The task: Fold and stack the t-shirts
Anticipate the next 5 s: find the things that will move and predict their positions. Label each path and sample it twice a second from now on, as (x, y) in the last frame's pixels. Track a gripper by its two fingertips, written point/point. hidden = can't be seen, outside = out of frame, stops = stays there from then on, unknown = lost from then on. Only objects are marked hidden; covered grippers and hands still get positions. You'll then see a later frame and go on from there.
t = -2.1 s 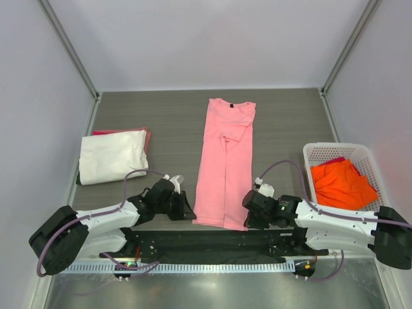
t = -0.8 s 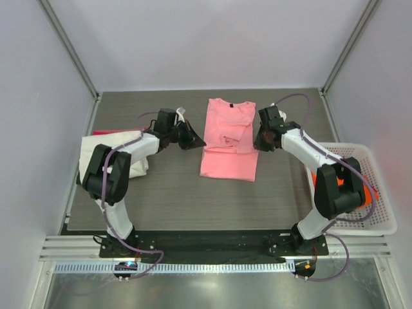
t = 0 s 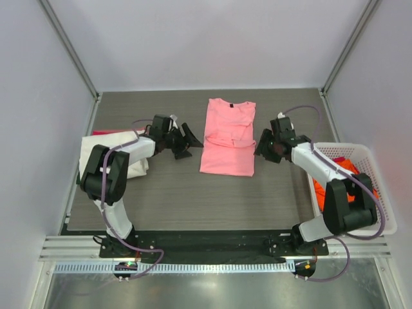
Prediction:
pink t-shirt: (229, 138) (229, 138) (229, 138) (228, 139) (228, 144) (229, 151) (230, 155) (229, 150) stops
robot's left gripper: (193, 155)/(203, 147) (195, 170)/(204, 165) (200, 169)/(206, 165) (203, 173)/(203, 173) (201, 161)/(201, 161) (203, 175)/(203, 175) (203, 149)/(203, 149) (195, 133)/(208, 121) (193, 151)/(209, 143) (165, 144)/(186, 142) (149, 144)/(162, 147)
robot's right gripper: (255, 154)/(265, 158) (248, 172)/(257, 176) (248, 172)/(249, 173) (249, 173)/(250, 173) (254, 153)/(254, 154) (259, 164)/(260, 164) (257, 144)/(257, 145) (245, 120)/(256, 126) (247, 132)/(262, 138) (245, 134)/(257, 139) (245, 135)/(256, 139)

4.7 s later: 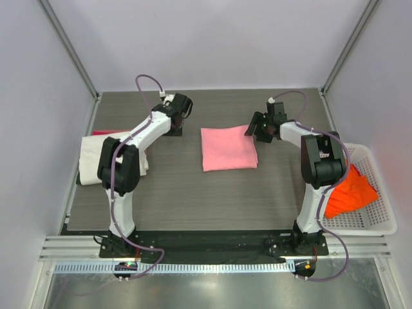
pink t-shirt: (229, 149) (229, 149) (229, 149) (229, 149) (229, 149) (229, 148) (219, 153) (175, 153) (142, 160) (136, 158) (138, 153)
folded white t-shirt: (113, 157) (113, 157) (122, 156) (138, 153) stops
folded red t-shirt: (119, 150) (119, 150) (129, 149) (147, 147) stops
folded dark green t-shirt: (109, 162) (109, 162) (118, 160) (134, 156) (134, 156) (134, 156) (134, 156) hidden (134, 156) stops
robot's left gripper: (155, 134)/(171, 134) (142, 145)/(152, 147) (149, 147)/(150, 147) (174, 146)/(192, 145) (198, 147)/(213, 141) (206, 143)/(214, 139) (204, 137)/(204, 137) (146, 136)/(146, 136) (109, 155)/(109, 155) (111, 147)/(111, 147) (104, 143)/(121, 131)
robot's right gripper: (245, 135)/(257, 139) (245, 135)/(256, 140) (246, 135)/(257, 140) (247, 135)/(258, 140) (247, 136)/(253, 139) (245, 134)/(249, 136) (240, 139)/(240, 139) (205, 134)/(205, 134) (165, 155)/(165, 155) (161, 139)/(162, 139) (160, 133)/(176, 134)

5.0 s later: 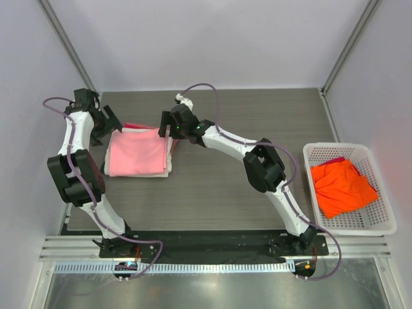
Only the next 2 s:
robot's left gripper: (104, 143)/(121, 131) (112, 129)/(131, 115) (179, 141)/(197, 136) (186, 150)/(204, 147) (180, 175)/(201, 176)
robot's right gripper: (160, 133)/(176, 134) (187, 133)/(203, 134) (247, 138)/(261, 141) (263, 149)/(285, 154) (267, 165)/(288, 171)

